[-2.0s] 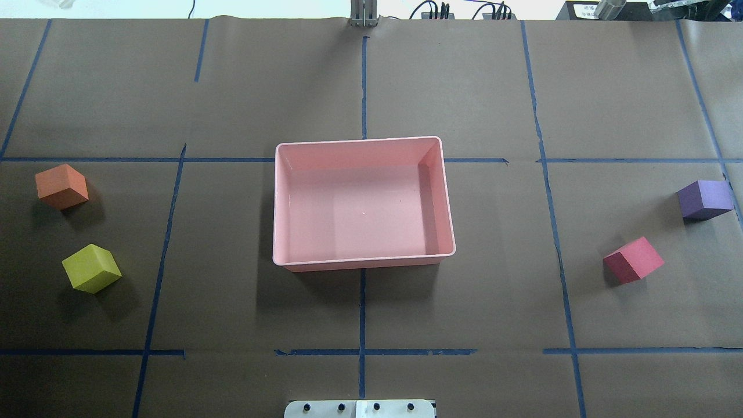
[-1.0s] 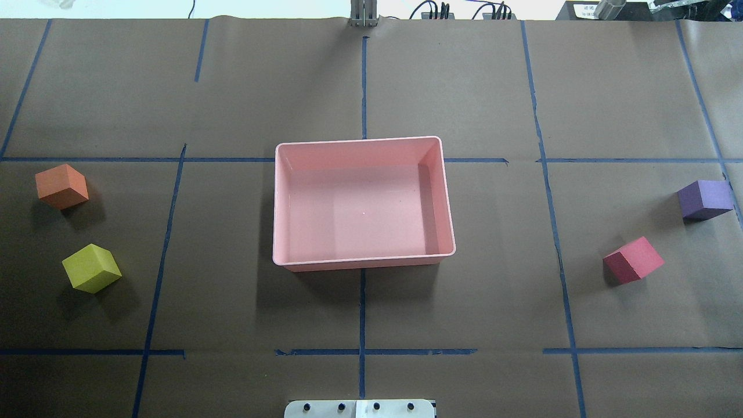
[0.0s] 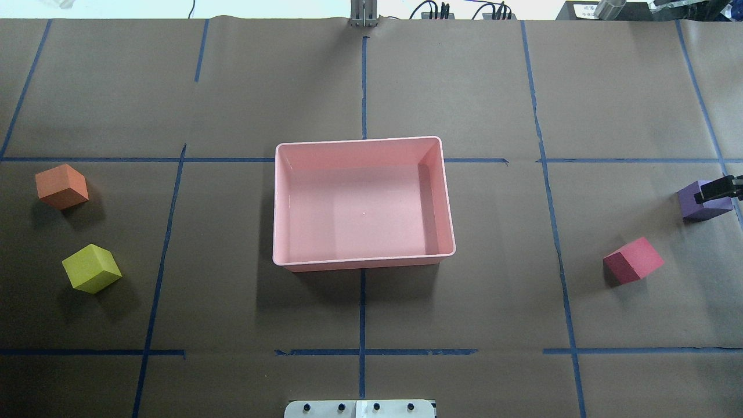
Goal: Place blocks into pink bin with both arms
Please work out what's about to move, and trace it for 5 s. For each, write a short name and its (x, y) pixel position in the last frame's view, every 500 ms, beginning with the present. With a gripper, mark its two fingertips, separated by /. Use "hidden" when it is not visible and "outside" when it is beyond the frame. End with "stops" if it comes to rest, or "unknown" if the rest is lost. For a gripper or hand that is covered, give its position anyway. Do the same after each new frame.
purple block: (705, 200) (705, 200) (691, 188) (619, 169) (519, 147) (414, 190) (380, 218) (380, 225) stops
robot's left gripper: outside outside outside outside outside outside outside outside outside/(44, 171) (24, 186)/(67, 174) (38, 189)/(80, 178)
robot's right gripper: (700, 201)/(739, 198) (694, 209)/(732, 205) (682, 204)/(708, 200) (628, 168)/(652, 163) (498, 155)/(525, 156) (385, 186)/(417, 190) (352, 213)/(392, 217) (361, 190)/(409, 195) (402, 164)/(450, 165) (415, 162)/(463, 163) (420, 164)/(468, 164)

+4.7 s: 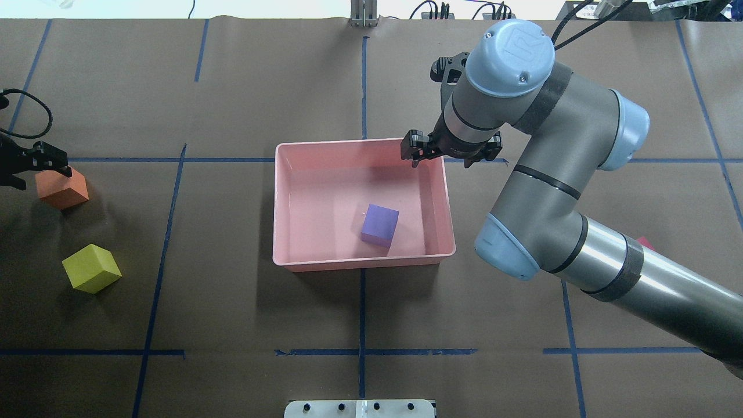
orange block: (62, 186) (62, 186) (72, 173) (87, 153) (178, 151) (269, 148) hidden hidden hidden hidden (315, 175)
red block: (633, 260) (633, 260) (633, 260) (633, 260) (633, 260) (633, 260) (633, 260) (633, 260) (633, 260) (627, 262) (604, 250)
robot's left gripper: (28, 185)/(71, 173) (42, 193)/(85, 183) (54, 199)/(88, 192) (82, 164)/(109, 159) (159, 127)/(185, 125) (262, 148)/(290, 148) (299, 171)/(342, 174) (304, 184)/(349, 188) (303, 185)/(348, 189) (302, 185)/(347, 189) (277, 181)/(321, 191)
robot's right gripper: (417, 163)/(465, 163) (422, 165)/(470, 166) (426, 169)/(473, 169) (431, 168)/(478, 168) (474, 172)/(521, 168) (540, 178)/(587, 167) (591, 202)/(633, 188) (610, 233)/(649, 218) (614, 263)/(652, 246) (613, 279)/(640, 266) (595, 265)/(620, 255)

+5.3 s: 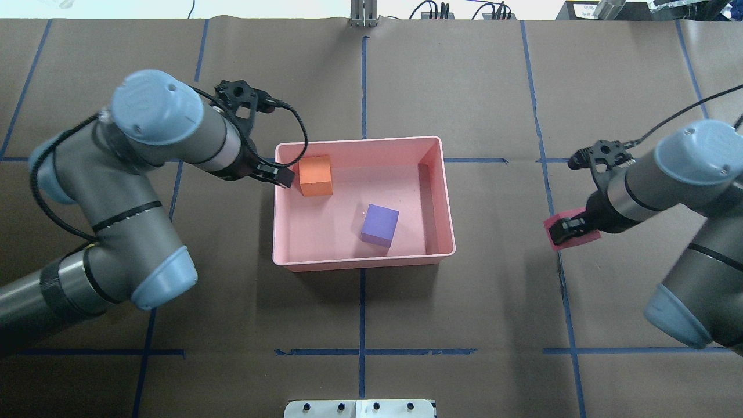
red block: (572, 229) (472, 200) (417, 194) (407, 197) stops
yellow block: hidden (92, 268) (92, 268) (92, 268) (92, 268) (92, 268) (92, 268) (94, 263) (103, 246) (111, 230) (166, 210)
robot's left gripper: (226, 163)/(268, 179) (115, 154)/(150, 178) (64, 180)/(95, 207) (63, 218)/(88, 249) (74, 244)/(94, 278) (76, 248)/(95, 282) (77, 253)/(96, 287) (89, 257)/(107, 289) (97, 267)/(107, 287) (111, 222)/(125, 241) (168, 168)/(191, 183)
robot's right gripper: (547, 236)/(576, 230) (453, 200)/(486, 201) (385, 186)/(426, 193) (380, 185)/(428, 193) (385, 187)/(432, 195) (390, 190)/(438, 198) (396, 192)/(444, 200) (397, 193)/(445, 201) (397, 192)/(445, 200) (413, 186)/(461, 192) (463, 181)/(512, 178)

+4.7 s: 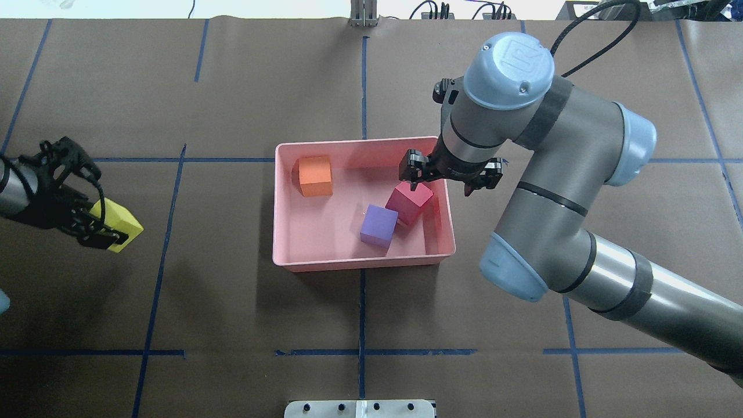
yellow block: (114, 224) (193, 203) (272, 182) (308, 189) (322, 209) (331, 222) stops
robot's left gripper: (126, 200)/(143, 218) (197, 163)/(224, 175) (284, 174)/(315, 180) (276, 178)/(324, 187) (214, 163)/(259, 181) (86, 120)/(126, 144) outside outside outside outside outside
robot's right gripper: (427, 186)/(477, 188) (485, 180)/(533, 174) (564, 176)/(611, 163) (643, 181)/(688, 163) (734, 196)/outside outside outside stops

